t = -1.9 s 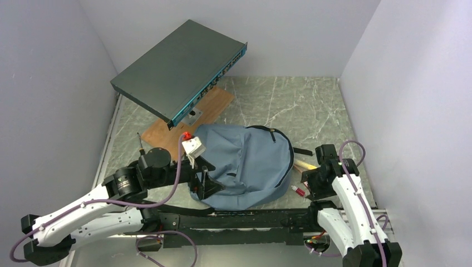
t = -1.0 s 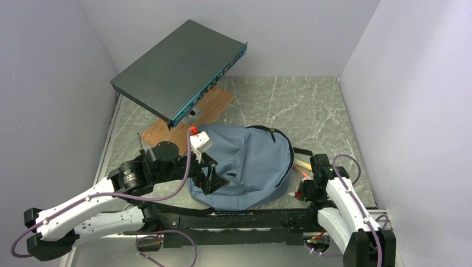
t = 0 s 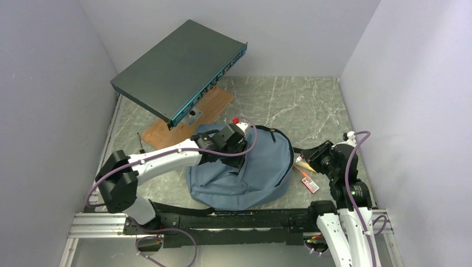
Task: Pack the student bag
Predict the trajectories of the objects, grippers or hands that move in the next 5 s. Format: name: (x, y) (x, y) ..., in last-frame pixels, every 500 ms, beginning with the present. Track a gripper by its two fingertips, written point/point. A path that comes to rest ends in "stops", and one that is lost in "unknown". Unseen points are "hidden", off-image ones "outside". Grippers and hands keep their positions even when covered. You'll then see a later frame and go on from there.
small red bottle with white tip: (302, 158) (297, 155) (286, 153) (245, 157) hidden hidden hidden hidden hidden hidden hidden
robot's left gripper: (236, 162)/(243, 165) (235, 159)/(248, 164) (232, 158)/(232, 158) (226, 156)/(226, 156) (226, 155)/(226, 155) (225, 155)/(225, 155) (227, 157)/(227, 157) stops
robot's right gripper: (304, 151)/(306, 154) (298, 148)/(300, 150) (285, 146)/(287, 148) (242, 151)/(244, 151) (229, 150)/(232, 151) (228, 149)/(240, 150) (281, 132)/(297, 140) (301, 164)/(306, 176) (296, 167)/(298, 177) (299, 166)/(300, 177) (300, 168)/(300, 172)

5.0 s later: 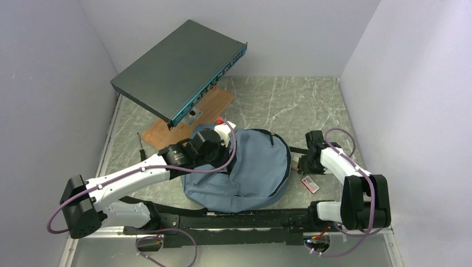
orange pen: (302, 171) (298, 155) (292, 130) (260, 131) (238, 147) (236, 155) hidden hidden hidden hidden hidden
robot's right gripper: (300, 168)/(300, 172) (304, 167)/(304, 168) (309, 131)/(310, 132) (245, 138)/(246, 138) (236, 149)/(237, 149) (233, 160)/(234, 160) (230, 163)/(235, 163) (251, 136)/(258, 137) (305, 144)/(312, 152) (306, 159)/(313, 173) (309, 161)/(315, 174)

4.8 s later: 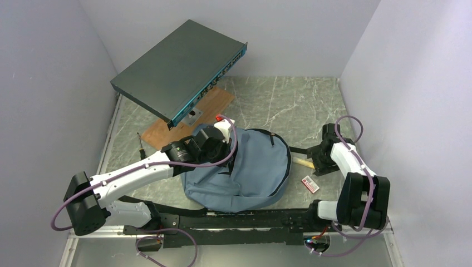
yellow highlighter: (307, 164) (305, 164) (306, 162) (293, 138) (250, 140) (236, 150) (235, 159) stops
robot's right gripper: (310, 159)/(315, 173) (310, 162)/(314, 172) (310, 160)/(312, 164) (302, 132)/(305, 135) (240, 132)/(243, 132) (234, 149)/(238, 148) (231, 161)/(234, 160) (230, 162)/(239, 162) (250, 142)/(263, 142) (297, 146)/(312, 162) (295, 165)/(305, 185)

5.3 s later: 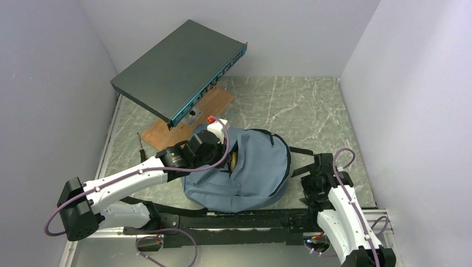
small red and white box: hidden (310, 179) (308, 168) (305, 165) (306, 164) (307, 161) (277, 138) (233, 157) (234, 159) hidden hidden
robot's right gripper: (294, 177)/(302, 198) (305, 168)/(311, 189) (299, 151)/(311, 166) (298, 161)/(310, 171) (301, 162)/(311, 168) (304, 158)/(312, 163) (269, 132)/(276, 135) (228, 154)/(234, 155) (229, 154)/(238, 154) (230, 147)/(236, 148) (239, 154)/(252, 153)

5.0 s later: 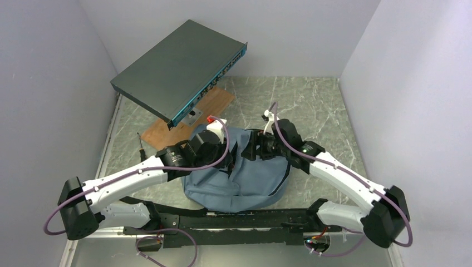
robot's left gripper: (227, 157)/(232, 158) (201, 154)/(219, 159) (182, 166)/(200, 170) (184, 172)/(202, 176) (189, 171)/(208, 175) (199, 171)/(215, 174) (219, 177)/(228, 179) (227, 178)/(236, 180) (235, 178)/(235, 178) (235, 173)/(235, 173) (230, 178)/(230, 178)
robot's right gripper: (242, 154)/(254, 153) (232, 176)/(243, 158) (220, 183)/(223, 162) (223, 179)/(225, 170) (224, 173)/(225, 168) (225, 168)/(225, 168) (224, 163)/(224, 163) (227, 161)/(227, 161) (228, 160)/(228, 160) (232, 147)/(232, 147) (230, 140)/(230, 140)

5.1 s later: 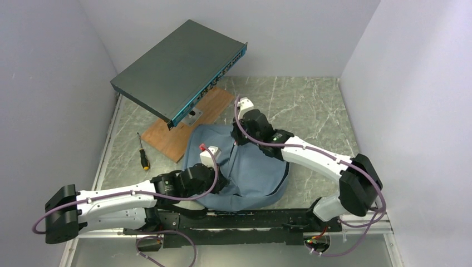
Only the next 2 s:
robot's left gripper: (228, 182)/(228, 182) (219, 190)/(225, 193) (210, 162)/(228, 175) (151, 124)/(172, 136) (136, 125)/(160, 135)
robot's right gripper: (232, 133)/(232, 133) (235, 123)/(237, 123) (260, 109)/(284, 103) (327, 108)/(353, 108) (325, 113)/(352, 113)

